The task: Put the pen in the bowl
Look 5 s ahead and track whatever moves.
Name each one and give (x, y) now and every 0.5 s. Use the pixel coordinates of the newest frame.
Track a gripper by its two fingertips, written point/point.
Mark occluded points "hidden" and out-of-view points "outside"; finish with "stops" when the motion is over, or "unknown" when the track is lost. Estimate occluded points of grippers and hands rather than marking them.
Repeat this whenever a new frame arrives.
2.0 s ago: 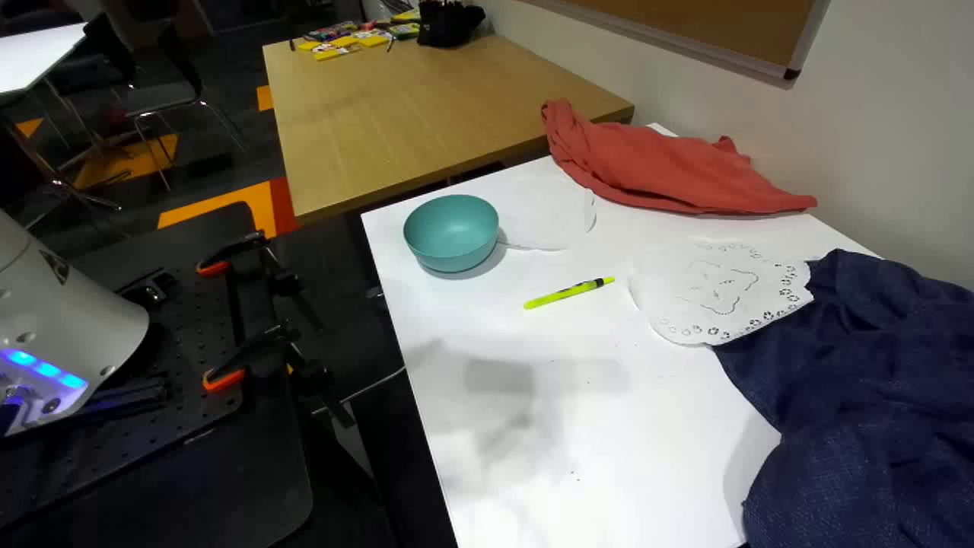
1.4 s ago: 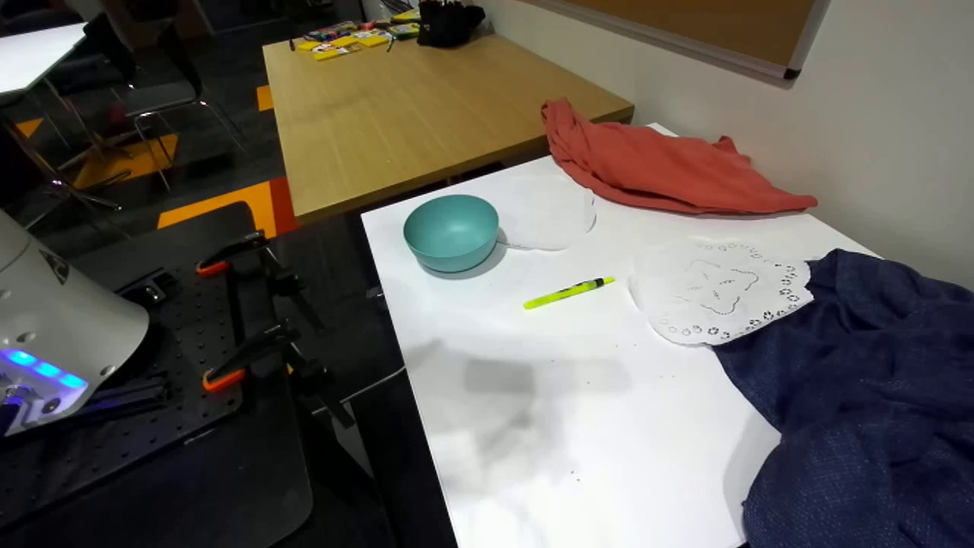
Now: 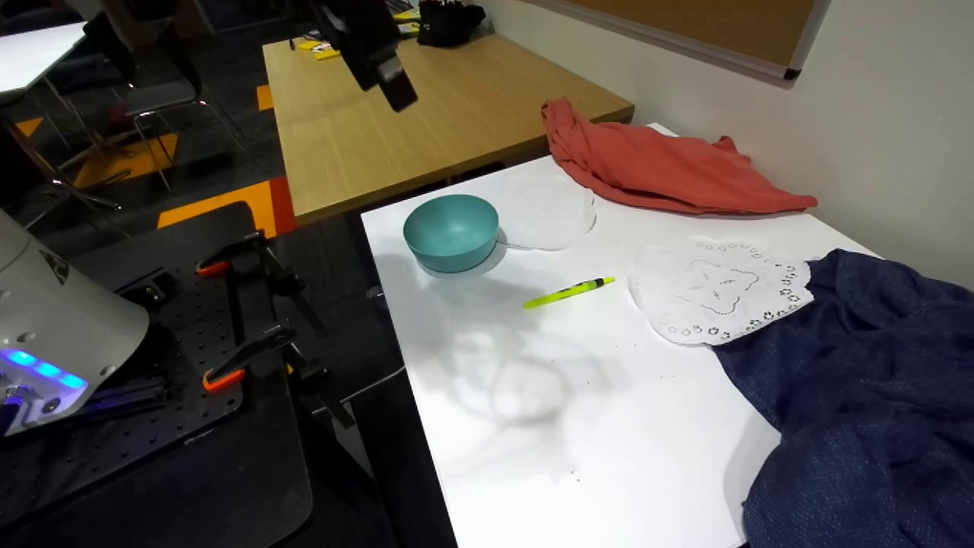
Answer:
gripper: (411, 101)/(378, 85) (462, 163)/(427, 141) (509, 202)/(471, 179) (537, 226)/(500, 201) (555, 237)/(520, 211) (560, 237)/(524, 211) (578, 255)/(545, 228) (589, 281)/(559, 250) (595, 296)/(566, 264) (596, 302)/(574, 278) (591, 295)/(586, 290)

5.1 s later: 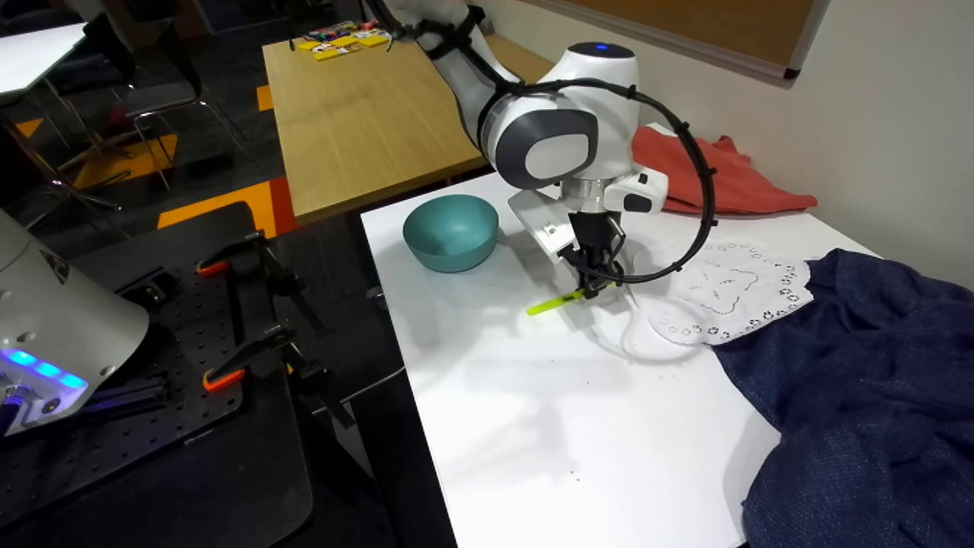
yellow-green highlighter pen: (572, 297) (578, 280) (562, 251) (514, 214) (462, 185) (439, 180) (429, 186) (449, 213) (456, 222) stops
gripper: (591, 295)/(586, 290) (597, 277)/(592, 272) (581, 245)/(576, 240) (536, 206)/(530, 202) (480, 175)/(473, 173) (458, 164)/(451, 163) (444, 170)/(437, 170) (454, 184)/(446, 184) (473, 187)/(442, 185) (484, 181)/(438, 179) (488, 157)/(442, 156)

